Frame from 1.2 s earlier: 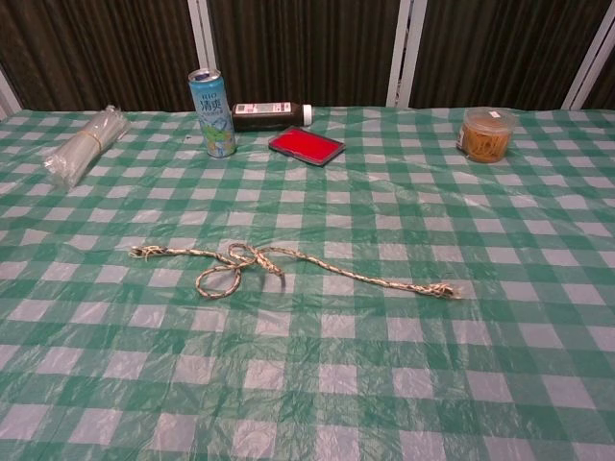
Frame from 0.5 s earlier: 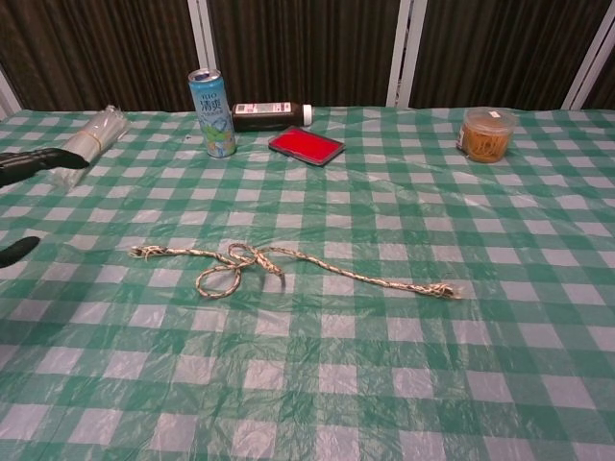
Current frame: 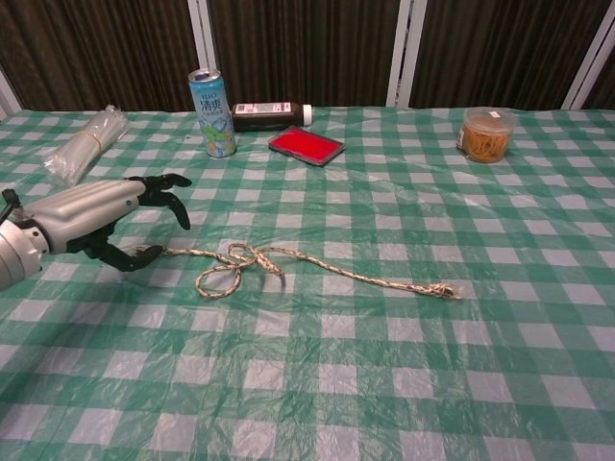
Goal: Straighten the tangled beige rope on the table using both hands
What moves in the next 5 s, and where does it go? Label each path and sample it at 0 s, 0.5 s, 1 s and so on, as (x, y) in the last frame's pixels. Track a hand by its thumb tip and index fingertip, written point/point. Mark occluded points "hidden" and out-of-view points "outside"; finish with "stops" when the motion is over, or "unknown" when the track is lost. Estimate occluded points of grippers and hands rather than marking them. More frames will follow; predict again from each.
beige braided rope: (279, 269) (279, 269) (279, 270) (277, 269) (272, 268) (267, 268) (265, 268) (264, 269) (271, 262) (292, 242) (313, 230)
left robot hand: (160, 249)/(187, 228) (158, 258)/(175, 247) (158, 259)/(165, 253) (149, 254)/(155, 248) (120, 247)/(125, 241) (93, 242)/(98, 236) (85, 241)/(89, 235) (84, 240)/(87, 234) (52, 227)/(57, 221) (14, 215)/(19, 207) outside
right robot hand: outside outside outside outside (576, 302)/(513, 229) (497, 296)/(462, 253) (440, 293)/(429, 277) (432, 295)/(431, 289) (481, 263)/(478, 257) (537, 229)/(534, 222) outside

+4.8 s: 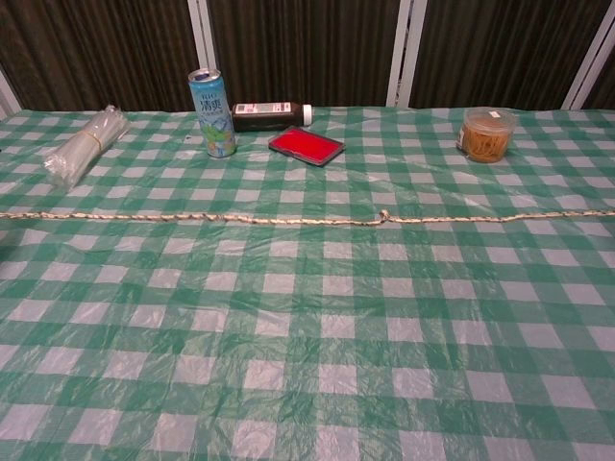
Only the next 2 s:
beige braided rope: (309, 220) (317, 245) (319, 272) stops
left robot hand: outside (2, 232)/(6, 224) (13, 259)/(37, 241) outside outside

